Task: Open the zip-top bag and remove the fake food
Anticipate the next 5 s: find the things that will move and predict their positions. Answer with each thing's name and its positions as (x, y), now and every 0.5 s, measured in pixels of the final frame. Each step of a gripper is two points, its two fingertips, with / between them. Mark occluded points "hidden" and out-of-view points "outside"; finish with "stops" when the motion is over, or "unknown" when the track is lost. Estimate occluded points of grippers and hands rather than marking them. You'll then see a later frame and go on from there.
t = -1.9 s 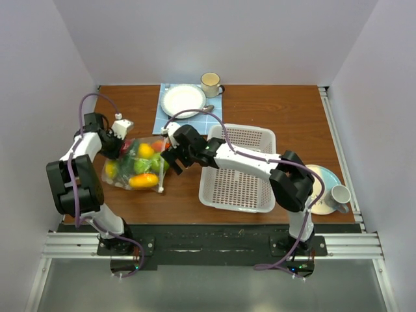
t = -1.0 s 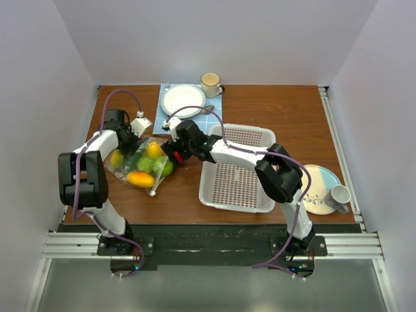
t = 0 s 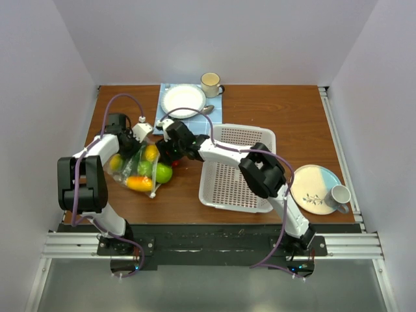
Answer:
clear zip-top bag: (133, 167) (137, 170) (140, 171) (139, 171) (138, 171) (138, 171) (137, 170) (139, 168) (140, 162) (140, 177) (139, 176)
red-orange mango: (174, 158) (187, 166) (221, 157) (240, 160) (253, 169) (250, 169) (250, 170) (249, 171) (250, 176) hidden hidden
green apple: (162, 173) (170, 177) (177, 182) (180, 184) (181, 185) (180, 186) (178, 186) hidden hidden (238, 148) (228, 146)
yellow lemon: (151, 153) (157, 157) (156, 157) (156, 157) (155, 157) (155, 157) (154, 157) (159, 158) (169, 161) hidden hidden
bumpy light green fruit: (146, 168) (147, 171) (148, 172) (148, 172) (148, 172) (147, 172) (147, 171) (149, 170) (154, 169) (166, 177) (167, 175)
dark green cucumber: (133, 164) (132, 167) (133, 168) (133, 168) (133, 168) (133, 168) (133, 168) (134, 167) (138, 163) (154, 174) (152, 174)
red apple: hidden (140, 149) (139, 150) (138, 150) (137, 151) (136, 151) (134, 150) (135, 146) (142, 145) (146, 161) (146, 160)
yellow-orange papaya: (140, 183) (140, 186) (140, 186) (141, 187) (142, 187) (142, 187) (142, 187) (142, 186) (140, 182) (152, 192) (150, 190)
green and yellow citrus: (117, 162) (117, 165) (117, 167) (116, 168) (115, 169) (115, 170) (114, 170) (116, 163) (118, 155) (128, 182) (126, 182)
robot's left gripper: (130, 153)/(130, 153) (129, 154)/(129, 154) (126, 156)/(126, 156) (124, 154)/(124, 154) (124, 155)/(124, 155) (123, 158)/(123, 158) (121, 155)/(121, 155) (123, 150)/(123, 150) (128, 139)/(128, 139) (124, 167)/(124, 167) (123, 166)/(123, 166)
robot's right gripper: (162, 161)/(172, 154) (179, 170)/(188, 163) (208, 159)/(218, 152) (217, 160)/(237, 152) (176, 186)/(191, 167) (173, 195)/(187, 178) (175, 189)/(185, 176) (220, 141)/(237, 134) (209, 155)/(229, 144) (179, 185)/(195, 168) (173, 169)/(189, 152)

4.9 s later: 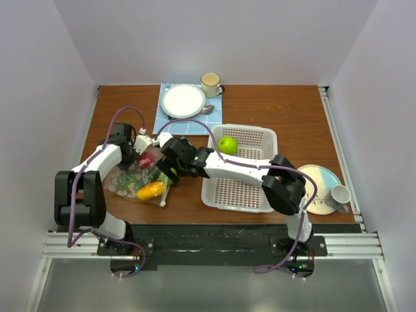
red-orange mango: hidden (246, 174) (249, 174) (251, 182) (255, 194) stops
green apple: (228, 146) (235, 147) hidden hidden (236, 148) (236, 148) (236, 148) (236, 148) hidden (235, 148) (235, 148)
yellow lemon: hidden hidden (202, 136) (229, 167) hidden (232, 164) (232, 164) hidden (225, 168) hidden hidden
bumpy light green fruit: (168, 175) (164, 175) (165, 176) (171, 178) (176, 179) hidden (185, 186) hidden hidden (253, 152) (254, 153)
dark green cucumber: (152, 174) (148, 175) (154, 171) (161, 170) (162, 173) (159, 175) (159, 175) (165, 172) (174, 178) (181, 185) (181, 185)
red apple: (146, 160) (143, 159) (147, 155) (154, 158) (153, 162) (149, 163) (149, 163) (150, 162) (157, 164) (159, 168) (159, 168)
green and yellow citrus: (127, 182) (124, 182) (128, 172) (136, 171) (139, 178) (136, 179) (135, 179) (135, 177) (139, 175) (144, 180) (142, 180)
robot's left gripper: (123, 166)/(123, 166) (119, 166)/(119, 166) (123, 152)/(123, 152) (128, 148)/(128, 148) (125, 162)/(125, 162) (124, 167)/(124, 167) (124, 166)/(124, 166) (121, 161)/(121, 161) (125, 142)/(125, 142) (125, 163)/(125, 163) (124, 165)/(124, 165)
robot's right gripper: (174, 172)/(189, 155) (178, 170)/(189, 159) (194, 148)/(208, 139) (225, 162)/(246, 152) (182, 172)/(199, 154) (175, 189)/(188, 171) (179, 191)/(189, 176) (188, 162)/(199, 152) (234, 153)/(256, 146) (184, 164)/(202, 146) (176, 191)/(186, 173)

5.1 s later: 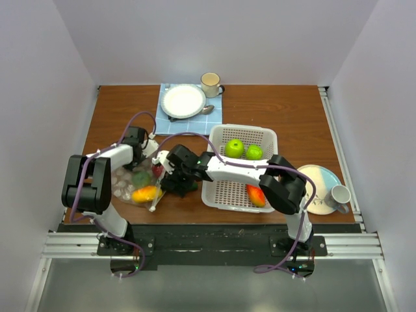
clear zip-top bag: (138, 182) (139, 181) (143, 180) (145, 169) (142, 177) (140, 183) (141, 182) stops
yellow lemon: hidden hidden (227, 168) (224, 171) hidden hidden hidden hidden hidden (226, 180) (226, 181)
dark green cucumber: (181, 185) (181, 182) (221, 147) (245, 166) (244, 168) (241, 166) hidden (240, 166) hidden hidden (238, 172)
red apple: (159, 168) (160, 164) (162, 165) (162, 166) (164, 169) (164, 171) (166, 174) hidden hidden hidden (246, 159)
yellow-orange papaya: (146, 194) (146, 194) (145, 193) (141, 185) (148, 191) (152, 196) (150, 195) (147, 193) stops
green and yellow citrus: (141, 179) (140, 179) (140, 179) (144, 168) (148, 175) (149, 179) (147, 178) (144, 177) stops
robot's left gripper: (124, 165)/(124, 165) (122, 166)/(122, 166) (121, 166)/(121, 166) (125, 138)/(125, 138) (126, 162)/(126, 162) (127, 168)/(127, 168) (126, 166)/(126, 166) stops
robot's right gripper: (177, 193)/(185, 176) (183, 185)/(184, 183) (217, 153)/(221, 150) (224, 158)/(244, 148) (179, 185)/(193, 168) (174, 185)/(186, 170) (161, 178)/(174, 163) (161, 180)/(170, 170) (197, 159)/(211, 150) (210, 164)/(231, 152) (171, 197)/(183, 177)

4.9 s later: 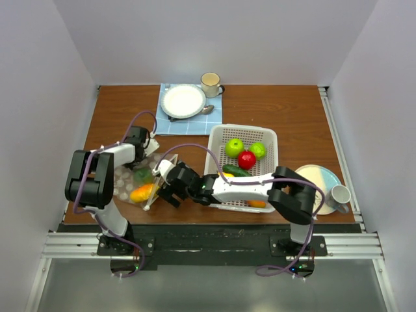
clear zip-top bag: (144, 180) (142, 180) (141, 180) (139, 180) (137, 180) (137, 176) (137, 172) (150, 159) (153, 172) (152, 177) (150, 175)
yellow-orange papaya: (144, 192) (143, 192) (141, 192) (137, 191) (133, 193) (138, 190) (143, 189) (148, 177) (150, 184) (151, 188) (151, 189)
green and yellow citrus: (143, 176) (142, 176) (141, 176) (139, 175) (137, 174) (142, 172) (148, 172) (162, 163) (163, 168) (163, 171) (163, 172)
robot's left gripper: (124, 163)/(124, 163) (123, 163)/(123, 163) (123, 162)/(123, 162) (123, 162)/(123, 162) (124, 162)/(124, 162) (117, 153)/(117, 153) (126, 153)/(126, 153) (151, 139)/(151, 139) (148, 158)/(148, 158) (135, 165)/(136, 167) (121, 123)/(140, 137)
robot's right gripper: (171, 195)/(183, 176) (153, 194)/(164, 173) (156, 194)/(166, 175) (148, 195)/(158, 176) (142, 197)/(147, 187) (163, 188)/(163, 188) (160, 192)/(168, 182) (155, 198)/(167, 182) (165, 194)/(177, 179) (173, 192)/(186, 177) (170, 192)/(182, 177)

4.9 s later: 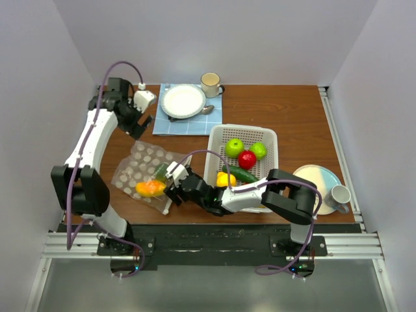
clear zip-top bag: (150, 175) (148, 179) (148, 173) (148, 168) (146, 173) (140, 175) (150, 166) stops
yellow-orange papaya: (151, 189) (151, 190) (151, 185) (153, 180) (153, 181) (149, 181) (153, 173) (150, 172) (150, 173) (150, 176) (171, 175)
green and yellow citrus: (163, 172) (160, 172) (159, 168) (160, 163) (162, 164) (160, 164) hidden hidden hidden hidden (166, 162)
robot's left gripper: (123, 123)/(140, 137) (115, 181)/(132, 192) (127, 189)/(127, 189) (128, 161)/(128, 161) (123, 164)/(123, 164) (123, 178)/(123, 178) (132, 168)/(132, 168) stops
robot's right gripper: (169, 191)/(182, 177) (172, 193)/(184, 179) (173, 194)/(184, 180) (174, 192)/(185, 178) (180, 179)/(193, 167) (172, 176)/(184, 164) (159, 186)/(170, 172) (155, 185)/(166, 171) (154, 179)/(165, 163) (147, 185)/(157, 170) (171, 184)/(179, 174)

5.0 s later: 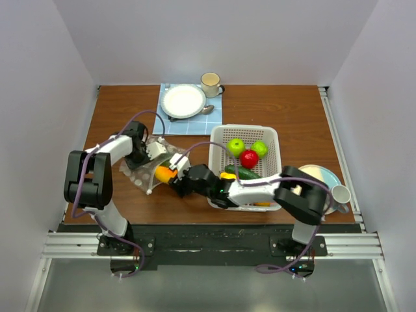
clear zip-top bag: (150, 164) (152, 166) (154, 167) (150, 167) (150, 167) (148, 166) (151, 166) (151, 167) (163, 169) (170, 160) (174, 154)
yellow lemon: (228, 181) (228, 183) (229, 184) hidden hidden (233, 191) (233, 191) hidden (232, 190) (229, 194) (227, 196)
yellow-orange papaya: (168, 176) (211, 153) (222, 164) (224, 164) (225, 164) (225, 164) (225, 164) (225, 164) (224, 166) stops
green and yellow citrus: (166, 162) (166, 161) (168, 162) (163, 162) (162, 161) (159, 156) (160, 158) (172, 161) (214, 151) (230, 169) (238, 181)
robot's left gripper: (134, 169)/(134, 169) (133, 170)/(133, 170) (133, 171)/(133, 171) (131, 170)/(131, 170) (131, 169)/(131, 169) (136, 172)/(136, 172) (136, 174)/(136, 174) (136, 174)/(136, 174) (141, 176)/(141, 176) (155, 146)/(166, 161) (153, 133)/(168, 147)
robot's right gripper: (170, 185)/(178, 174) (213, 163)/(225, 156) (221, 155)/(244, 148) (182, 180)/(198, 166) (166, 180)/(181, 165) (159, 168)/(175, 154) (156, 171)/(171, 156) (166, 172)/(177, 161) (209, 160)/(226, 152) (229, 164)/(253, 157) (232, 156)/(257, 149)

